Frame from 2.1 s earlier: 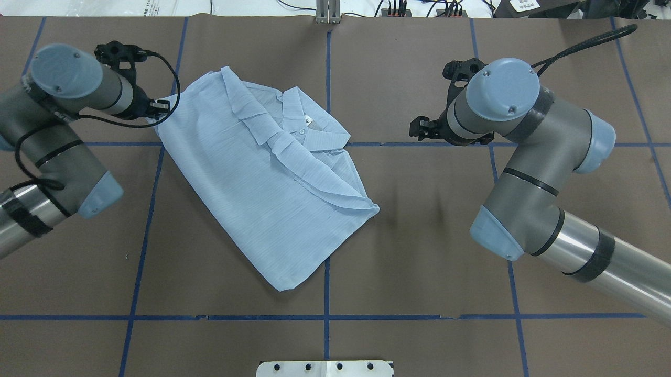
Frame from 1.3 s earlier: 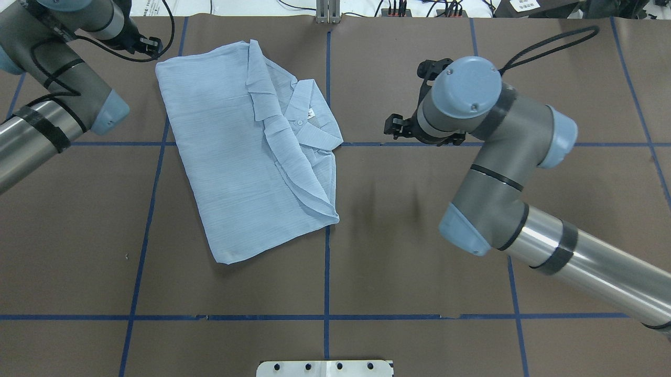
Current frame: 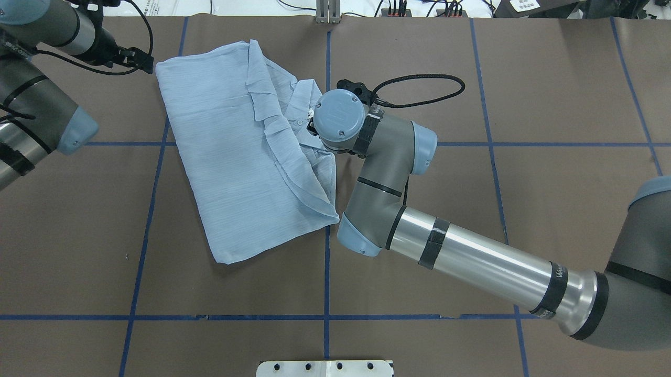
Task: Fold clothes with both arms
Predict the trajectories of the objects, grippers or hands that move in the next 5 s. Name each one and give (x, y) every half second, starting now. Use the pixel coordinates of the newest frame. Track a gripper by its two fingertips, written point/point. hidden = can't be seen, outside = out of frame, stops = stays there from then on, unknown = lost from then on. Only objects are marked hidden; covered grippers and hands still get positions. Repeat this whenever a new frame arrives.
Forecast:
light blue shirt: (247, 151) (247, 151) (247, 151) (271, 162) (307, 179) (317, 183) stops
robot's right gripper: (326, 138)/(351, 150) (320, 136)/(341, 146) (325, 141)/(330, 143) (344, 152)/(346, 153) (391, 189)/(392, 190) (393, 198)/(406, 202) (365, 185)/(405, 189) (337, 193)/(376, 189) (330, 220)/(368, 209) (335, 233)/(370, 218) (338, 239)/(373, 223)

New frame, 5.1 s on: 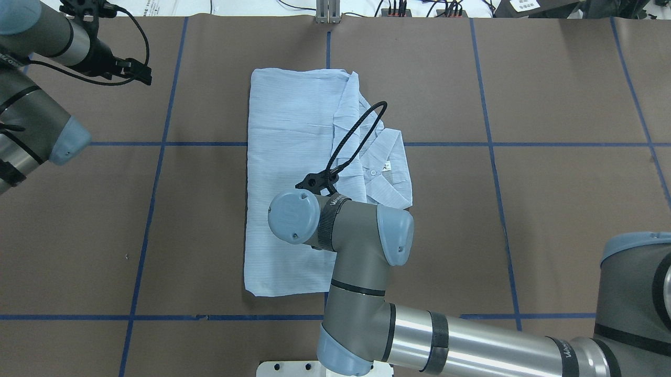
robot's left gripper: (114, 75)/(150, 81) (114, 76)/(150, 82) (116, 78)/(152, 84) (117, 79)/(153, 85) (122, 82)/(157, 88) (148, 131)/(182, 134) (202, 210)/(238, 206) (229, 259)/(267, 254) (237, 285)/(274, 283) (248, 288)/(272, 287) (266, 286)/(267, 286)
robot's right gripper: (339, 239)/(373, 223) (349, 237)/(381, 219) (375, 230)/(407, 210) (430, 225)/(464, 201) (420, 212)/(457, 193) (396, 206)/(438, 202) (398, 213)/(439, 218) (396, 218)/(437, 223) (395, 220)/(436, 226) (395, 222)/(436, 228) (394, 227)/(435, 232)

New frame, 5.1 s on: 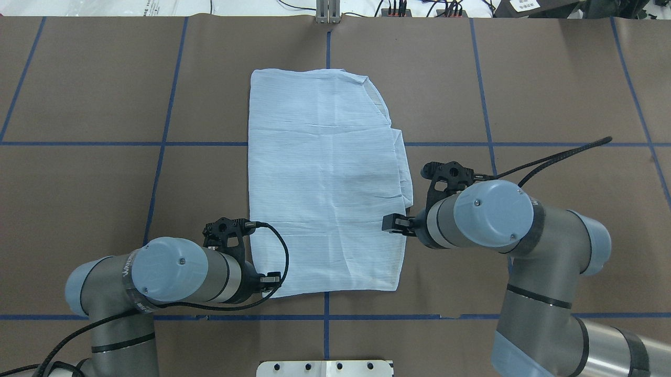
light blue shirt: (325, 183) (325, 183) (325, 183) (325, 183) (325, 183) (325, 183) (325, 183) (325, 183) (325, 183) (325, 200) (323, 201)
robot's right gripper: (393, 228)/(434, 235) (379, 260)/(416, 281) (368, 279)/(397, 306) (359, 274)/(383, 302) (354, 269)/(376, 296) (357, 272)/(372, 291) (359, 274)/(370, 288) (360, 272)/(365, 279) (361, 273)/(362, 274) (366, 278)/(367, 279) (365, 272)/(366, 272)

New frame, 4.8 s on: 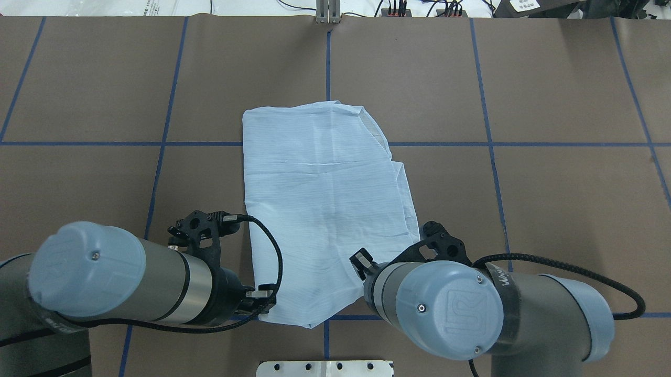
light blue shirt: (325, 210) (321, 190) (320, 174) (319, 166) (318, 160) stops
robot's left gripper: (266, 303)/(266, 303) (262, 239)/(263, 239) (254, 150)/(255, 150) (255, 117)/(256, 117) (255, 106)/(256, 106) (212, 90)/(244, 93) (187, 93)/(222, 99) (186, 93)/(221, 100) (184, 95)/(219, 102) stops
robot's right gripper: (369, 283)/(370, 283) (353, 232)/(354, 233) (337, 157)/(338, 158) (331, 119)/(332, 120) (335, 116)/(336, 117) (322, 94)/(348, 106) (313, 116)/(350, 127) (326, 130)/(363, 132) (326, 135)/(363, 134) (296, 149)/(332, 146) (302, 133)/(336, 129)

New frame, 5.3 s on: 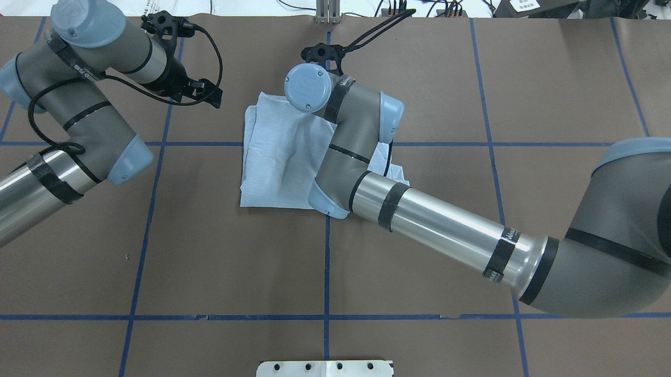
robot's left gripper: (183, 98)/(219, 104) (181, 99)/(217, 106) (178, 101)/(213, 108) (176, 103)/(212, 110) (176, 104)/(211, 111) (176, 105)/(211, 111) (176, 105)/(212, 112) (176, 106)/(212, 112) (177, 105)/(212, 112) (174, 104)/(210, 110) (136, 93)/(174, 106)
robot's right gripper: (320, 102)/(355, 100) (321, 82)/(356, 80) (322, 92)/(357, 90) (332, 97)/(356, 99) (340, 109)/(355, 113) (346, 113)/(356, 116) (355, 111)/(356, 111) (364, 105)/(364, 105) (366, 103)/(375, 103) (355, 90)/(390, 91) (400, 82)/(439, 80)

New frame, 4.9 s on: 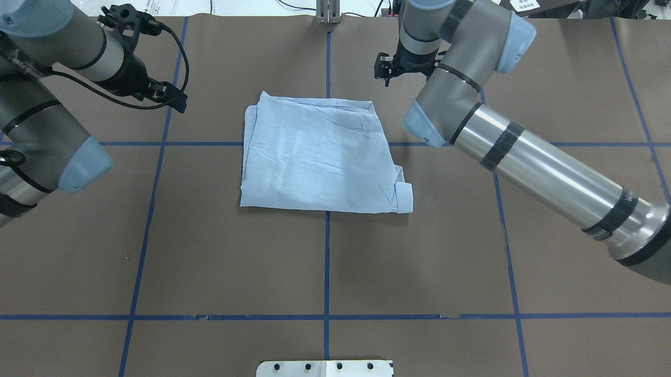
robot's left gripper: (146, 96)/(183, 108) (55, 73)/(93, 96) outside outside outside outside outside outside stops
robot's right gripper: (389, 83)/(427, 82) (494, 80)/(532, 72) (627, 115)/(664, 102) outside outside outside stops

